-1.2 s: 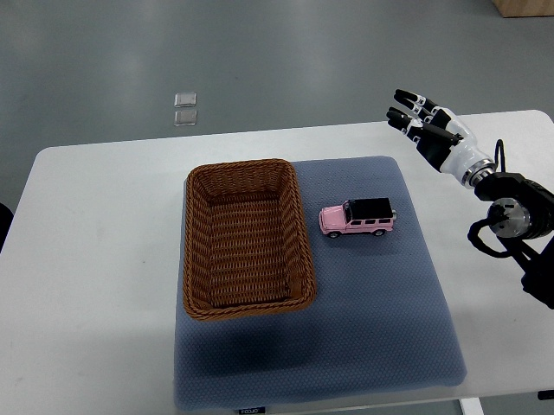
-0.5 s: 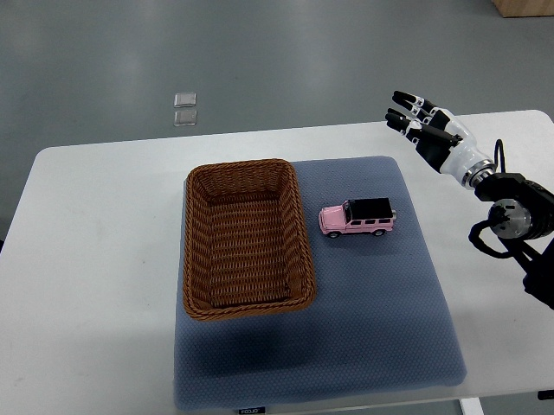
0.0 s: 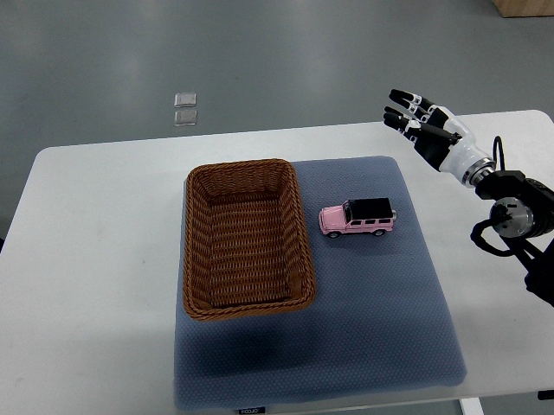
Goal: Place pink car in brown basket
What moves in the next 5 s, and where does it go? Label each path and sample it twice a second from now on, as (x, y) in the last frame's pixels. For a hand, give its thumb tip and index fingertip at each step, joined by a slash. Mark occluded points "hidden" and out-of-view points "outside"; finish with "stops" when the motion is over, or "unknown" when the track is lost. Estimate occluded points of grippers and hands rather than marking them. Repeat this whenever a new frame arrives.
pink toy car with black roof: (357, 217) (357, 217) (357, 217) (357, 217) (357, 217) (359, 218) (361, 219) (361, 204) (333, 150) (271, 181) (236, 213)
black and white robot hand: (387, 122)/(391, 93) (372, 138)/(373, 104) (357, 154)/(355, 116) (350, 186)/(339, 148) (349, 229)/(325, 194) (360, 234)/(337, 198) (369, 237)/(349, 203) (365, 212)/(348, 193) (338, 158)/(319, 136) (277, 188)/(256, 167) (243, 221)/(221, 199)

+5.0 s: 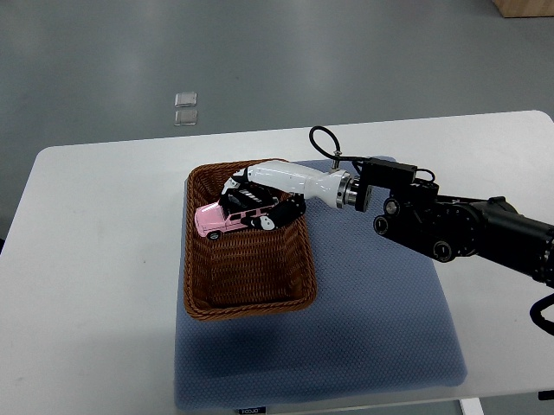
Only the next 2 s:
pink toy car with black roof: (235, 214) (245, 228) stops
black and white robot hand: (242, 221)/(221, 200) (268, 217)/(233, 184) (323, 141)/(325, 96) (379, 112)/(400, 87) (376, 124)/(392, 105)

